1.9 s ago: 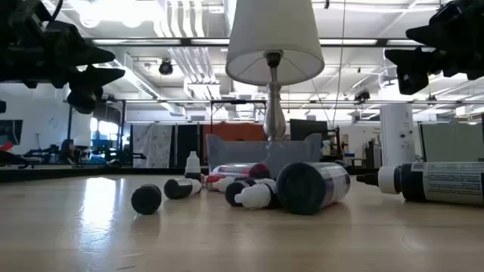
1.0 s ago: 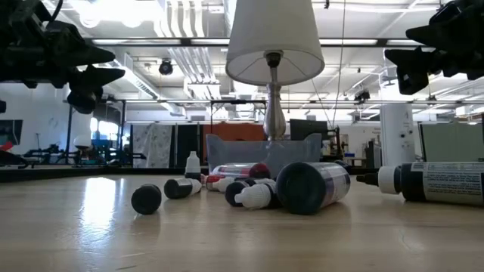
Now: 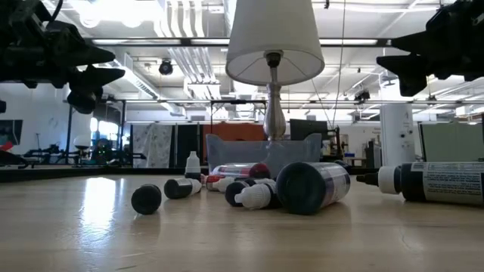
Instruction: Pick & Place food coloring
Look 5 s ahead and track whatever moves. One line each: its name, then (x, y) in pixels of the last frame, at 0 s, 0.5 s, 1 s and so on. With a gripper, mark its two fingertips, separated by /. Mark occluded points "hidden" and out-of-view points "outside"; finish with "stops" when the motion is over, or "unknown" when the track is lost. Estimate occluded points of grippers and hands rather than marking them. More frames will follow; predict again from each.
robot's right gripper: (388, 47)/(376, 61) (382, 37)/(375, 60) (373, 23)/(367, 48) (388, 50)/(397, 81) (370, 69)/(380, 97) (394, 127)/(403, 141) (368, 135)/(384, 144) (376, 156)/(397, 167) (390, 187)/(404, 187) (388, 186)/(401, 187) (393, 185)/(401, 187)

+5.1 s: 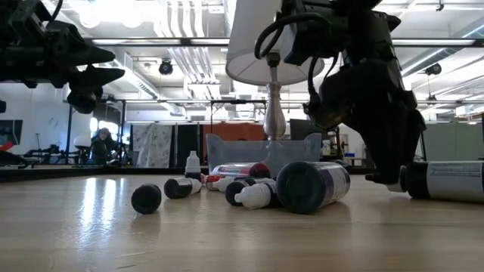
large black food coloring bottle: (437, 181) (440, 178) (414, 176) (387, 175) (384, 175) (388, 172) (345, 121) (346, 97) (350, 117) (354, 137) (358, 153)
robot's right gripper: (392, 185)/(401, 187) (383, 177)/(386, 178) (381, 108)/(384, 109) (384, 151)/(363, 150) (379, 179)/(354, 176) (379, 186)/(364, 185) (314, 109)/(312, 111) (330, 78)/(337, 82) (344, 121)/(353, 124) (337, 126)/(352, 129) (349, 109)/(367, 117)

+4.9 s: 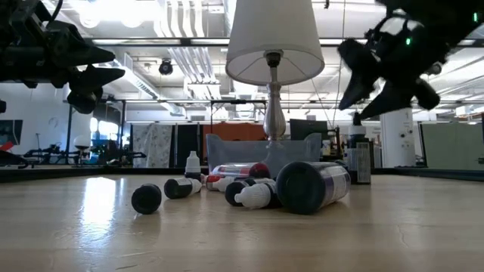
large black food coloring bottle: (358, 153) (357, 153) (357, 153) (357, 153) (357, 153) (358, 153) (358, 153) (350, 142) (314, 99) (293, 130) (290, 149)
robot's right gripper: (340, 109)/(358, 116) (351, 116)/(369, 128) (348, 130)/(363, 131) (356, 129)/(369, 129) (349, 131)/(363, 132) (350, 141)/(361, 140) (349, 139)/(358, 138) (356, 131)/(360, 131) (311, 71)/(315, 73) (290, 116)/(290, 114) (283, 123)/(286, 122)

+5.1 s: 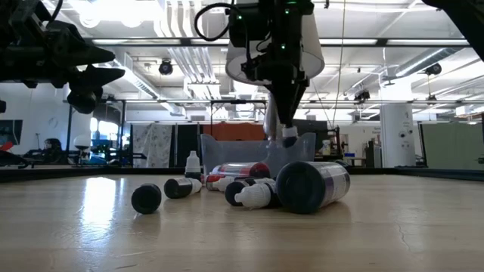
table lamp with white shade: (275, 76) (275, 76) (290, 70) (271, 73) (277, 74) (281, 75) stops
robot's right gripper: (284, 124)/(288, 123) (293, 118)/(296, 115) (338, 76)/(331, 87) (325, 60)/(320, 66) (332, 67)/(326, 72) (406, 115)/(367, 117) (373, 172)/(337, 166) (374, 177)/(325, 167) (362, 185)/(324, 178) (351, 184)/(318, 178) (345, 183)/(307, 175)

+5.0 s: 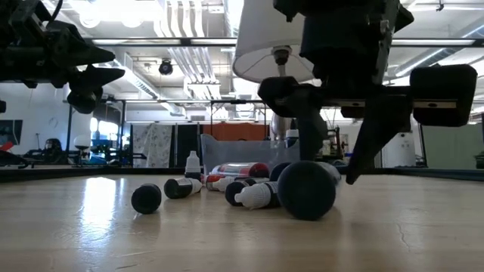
large purple food coloring bottle: (309, 190) (310, 188) (320, 181) (357, 156) (435, 146) hidden hidden hidden hidden hidden hidden
robot's right gripper: (345, 183)/(307, 175) (358, 197)/(322, 190) (350, 194)/(325, 189) (377, 160)/(360, 158) (479, 108)/(466, 111) outside outside outside (475, 106)/(470, 103) outside outside

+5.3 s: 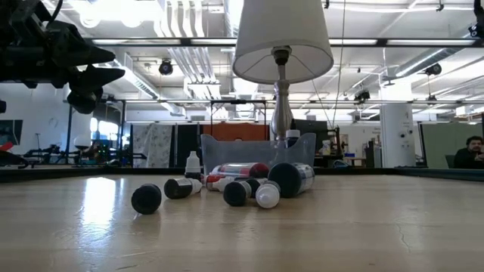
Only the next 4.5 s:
large purple food coloring bottle: hidden hidden hidden hidden (472, 92) (381, 96) (306, 110) (297, 137) (297, 151) (298, 149)
robot's right gripper: outside outside outside outside outside (357, 53)/(358, 57) (306, 86)/(305, 88) (299, 114)/(298, 115) (297, 125)/(296, 126) (308, 123)/(305, 124)

